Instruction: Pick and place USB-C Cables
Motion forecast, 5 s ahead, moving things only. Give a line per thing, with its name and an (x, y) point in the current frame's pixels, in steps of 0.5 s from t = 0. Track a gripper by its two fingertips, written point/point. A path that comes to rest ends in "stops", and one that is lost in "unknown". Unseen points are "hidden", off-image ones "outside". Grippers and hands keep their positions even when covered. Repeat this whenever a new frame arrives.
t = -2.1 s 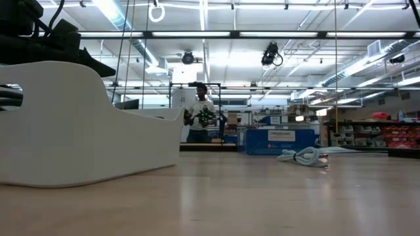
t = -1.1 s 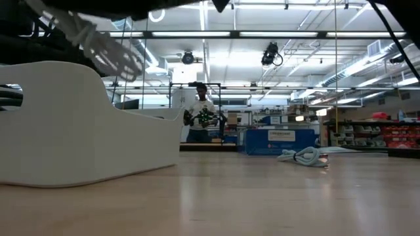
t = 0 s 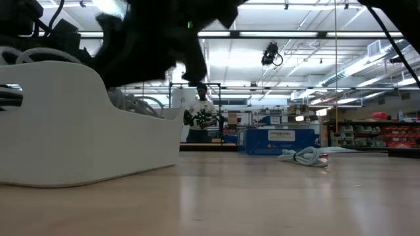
white plastic bin: (69, 125) (69, 125) (75, 125) (79, 125) (83, 125) (98, 125) (100, 125) (103, 125) stops
coiled white cable: (81, 87) (84, 100) (93, 109) (98, 112) (98, 115) (104, 117) (106, 122) stops
coiled black cable: (30, 109) (30, 109) (37, 113) (42, 115) (46, 115) (64, 115) hidden hidden hidden hidden hidden
robot's right gripper: (88, 87)/(79, 80) (72, 34)/(70, 32) (97, 144)/(94, 139) (99, 92)/(97, 90) (120, 104)/(115, 103) (115, 46)/(113, 47) (110, 142)/(109, 142) (115, 112)/(115, 112) (160, 75)/(160, 76) (242, 105)/(235, 110) (285, 121)/(275, 128)

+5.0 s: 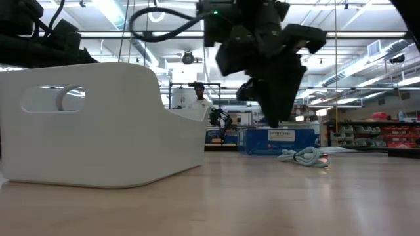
coiled white cable: (303, 157) (303, 157) (303, 157) (303, 157) (303, 157) (301, 157) (300, 157) (298, 157) (293, 155) (240, 69) hidden
robot's right gripper: (285, 121)/(275, 128) (309, 131)/(300, 136) (303, 137)/(297, 145) (296, 138)/(293, 145) (316, 151)/(312, 159) (310, 146)/(309, 157) (296, 158)/(297, 165) (299, 166)/(295, 165) (298, 163)/(296, 163) (240, 77)/(238, 79) outside

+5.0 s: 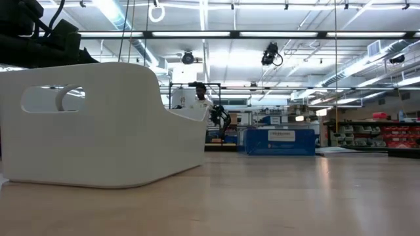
coiled white cable: hidden hidden (131, 1) (116, 20) (92, 52) hidden hidden hidden hidden hidden hidden
robot's right gripper: outside outside outside outside (100, 65)/(97, 62) (119, 99)/(114, 94) (120, 100)/(108, 87) (124, 102)/(116, 89) (103, 12)/(102, 3) outside outside

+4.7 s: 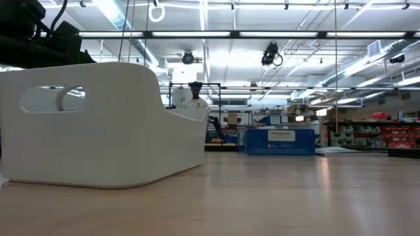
robot's right gripper: outside outside outside outside outside outside outside/(316, 4) (327, 24)/(327, 24) (337, 47)/(337, 47) (340, 65)/(340, 65) (340, 65)/(338, 67)

